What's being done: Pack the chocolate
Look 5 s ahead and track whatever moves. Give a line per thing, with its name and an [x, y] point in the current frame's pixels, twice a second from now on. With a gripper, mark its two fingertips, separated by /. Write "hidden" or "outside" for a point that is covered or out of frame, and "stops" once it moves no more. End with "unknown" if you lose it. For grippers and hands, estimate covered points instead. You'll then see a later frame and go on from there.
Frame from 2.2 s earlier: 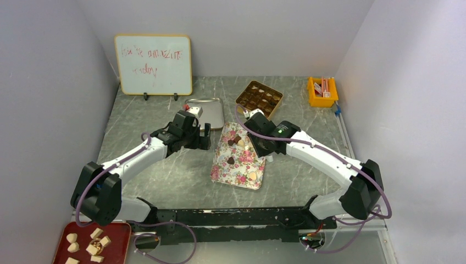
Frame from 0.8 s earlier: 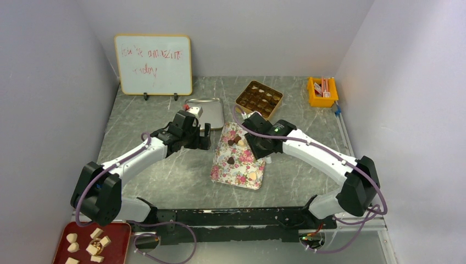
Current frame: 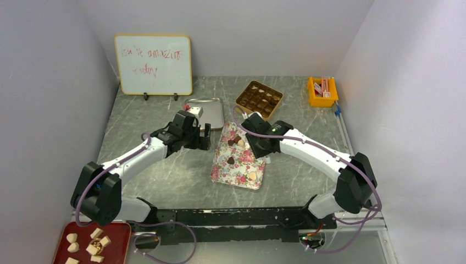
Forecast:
metal tongs: [257, 150] [257, 149] [258, 146] [257, 134] [257, 109] [257, 96] stops
robot's right gripper: [258, 154]/[265, 151] [260, 154]/[266, 151] [260, 151]/[266, 148] [256, 139]/[262, 137] [255, 109]/[261, 108] [254, 99]/[260, 98] stops

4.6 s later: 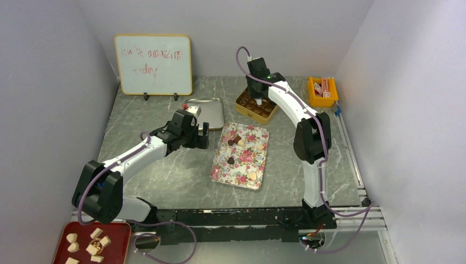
metal tongs: [256, 93] [257, 94] [259, 94] [272, 97] [285, 114] [290, 128] [293, 136] [292, 137] [292, 140] [293, 144] [293, 144]
robot's right gripper: [254, 96]/[259, 95] [254, 97]/[260, 96] [255, 96]/[261, 95] [269, 98]/[276, 98] [280, 117]/[286, 117] [287, 130]/[294, 131] [291, 141]/[297, 141] [288, 142]/[294, 142] [289, 145]/[295, 145] [290, 151]/[296, 151] [287, 150]/[298, 150]

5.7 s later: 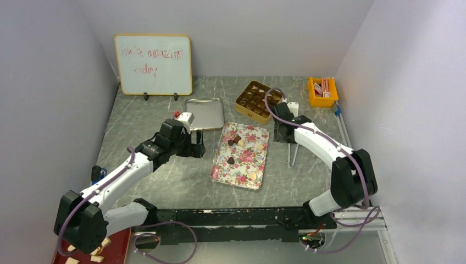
floral serving tray: [240, 156] [240, 156] [240, 156] [240, 156] [239, 157] [239, 163] [239, 169] [238, 172] stops
robot's right gripper: [281, 139]/[293, 140] [267, 155]/[276, 155] [263, 160]/[271, 160] [263, 162]/[268, 162] [263, 162]/[265, 162] [264, 169]/[266, 169] [263, 175]/[265, 175] [262, 177]/[268, 176] [256, 165]/[266, 164] [263, 123]/[269, 125] [268, 111]/[273, 112]

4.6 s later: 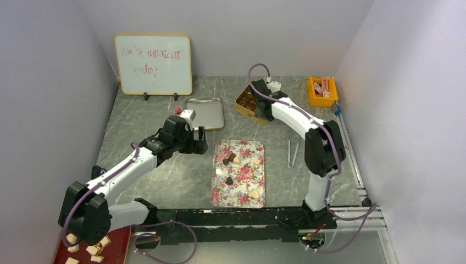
gold chocolate tin: [259, 102] [259, 102] [259, 102] [259, 103] [258, 103] [258, 104] [255, 108] [253, 113] stops
white chocolate piece: hidden [254, 88] [254, 88] [253, 88] [252, 89] [251, 90] [246, 95] [240, 102] stops
robot's left gripper: [188, 146]/[207, 147] [187, 146]/[206, 148] [187, 147]/[206, 148] [187, 147]/[206, 148] [188, 147]/[207, 148] [189, 146]/[208, 147] [191, 145]/[209, 145] [192, 144]/[210, 144] [192, 145]/[211, 144] [194, 140]/[212, 139] [192, 138]/[211, 137]
robot's right gripper: [262, 117]/[267, 118] [271, 110]/[276, 112] [272, 111]/[276, 113] [270, 113]/[275, 115] [271, 115]/[273, 116] [273, 116]/[275, 116] [274, 120]/[276, 120] [271, 123]/[272, 123] [269, 123]/[273, 122] [267, 116]/[275, 115] [246, 91]/[255, 89]

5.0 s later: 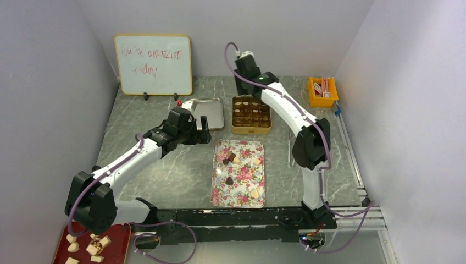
silver tin lid: [205, 114] [205, 114] [205, 114] [205, 114] [205, 114] [204, 117] [202, 114] [201, 108] [205, 111] [208, 119] [210, 125]
robot's left gripper: [191, 138]/[210, 137] [188, 138]/[208, 136] [188, 138]/[208, 136] [188, 138]/[208, 136] [188, 138]/[208, 136] [188, 138]/[208, 136] [184, 140]/[204, 137] [179, 138]/[199, 134] [175, 133]/[194, 126] [184, 133]/[201, 124] [190, 133]/[197, 128]
robot's right gripper: [243, 90]/[251, 89] [226, 111]/[233, 108] [223, 116]/[229, 113] [221, 119]/[227, 116] [222, 121]/[226, 119] [223, 120]/[223, 120] [222, 114]/[222, 114] [221, 103]/[222, 103] [229, 108]/[229, 108] [230, 114]/[230, 114] [232, 118]/[232, 118]

